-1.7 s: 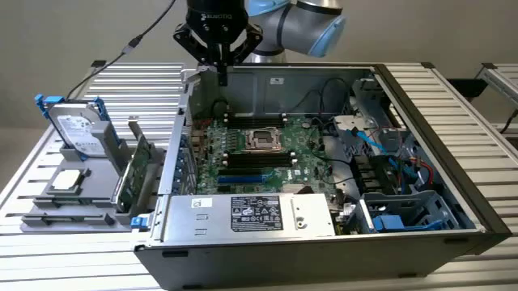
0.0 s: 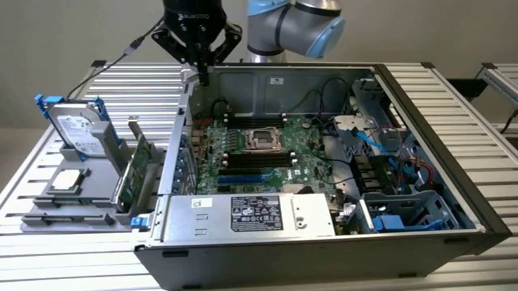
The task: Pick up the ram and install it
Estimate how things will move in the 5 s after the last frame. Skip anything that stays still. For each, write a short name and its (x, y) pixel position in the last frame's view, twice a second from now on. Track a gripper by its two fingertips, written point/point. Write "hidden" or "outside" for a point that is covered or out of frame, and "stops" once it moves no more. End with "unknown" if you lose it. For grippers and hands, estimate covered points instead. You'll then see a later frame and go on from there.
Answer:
gripper: (204, 83)/(204, 83) (190, 83)/(190, 83) (177, 86)/(176, 86) (163, 89)/(163, 89) (150, 92)/(149, 92) (136, 96)/(136, 96) (126, 100)/(126, 100) (118, 104)/(118, 104) (111, 107)/(111, 107) (104, 111)/(103, 111) (96, 115)/(95, 115)

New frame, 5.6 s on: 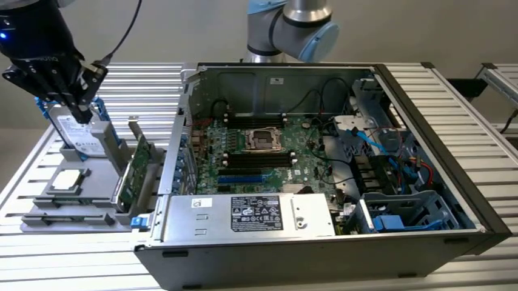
gripper: (85, 120)/(84, 120) (75, 124)/(75, 124) (67, 128)/(66, 128) (58, 133)/(58, 133) (51, 137)/(50, 137) (48, 138)/(48, 138) stops

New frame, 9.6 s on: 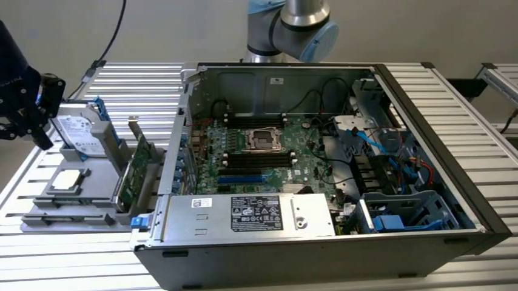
gripper: (45, 146)/(45, 146) (45, 147)/(45, 147) (45, 148)/(45, 148) (46, 149)/(45, 149) (46, 149)/(45, 150) (46, 150)/(46, 150) (46, 150)/(45, 152) (50, 148)/(42, 157) (51, 152)/(41, 166) (51, 160)/(42, 173) (52, 166)/(43, 180)

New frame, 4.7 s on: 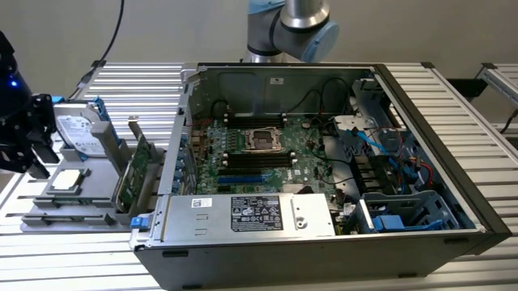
gripper: (51, 162)/(42, 176) (52, 169)/(43, 183) (53, 175)/(45, 189) (55, 179)/(48, 193) (58, 182)/(51, 196) (61, 185)/(54, 199) (62, 188)/(55, 202) (63, 191)/(57, 205) (65, 195)/(59, 209) (67, 200)/(60, 214) (69, 204)/(63, 218)

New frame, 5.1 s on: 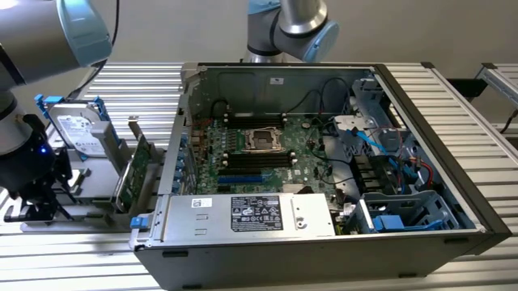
gripper: (69, 205)/(63, 218) (72, 208)/(66, 221) (74, 211)/(69, 225) (76, 212)/(71, 226) (77, 213)/(71, 226) (77, 213)/(71, 227) (77, 213)/(70, 227) (76, 214)/(70, 227) (74, 218)/(72, 223) stops

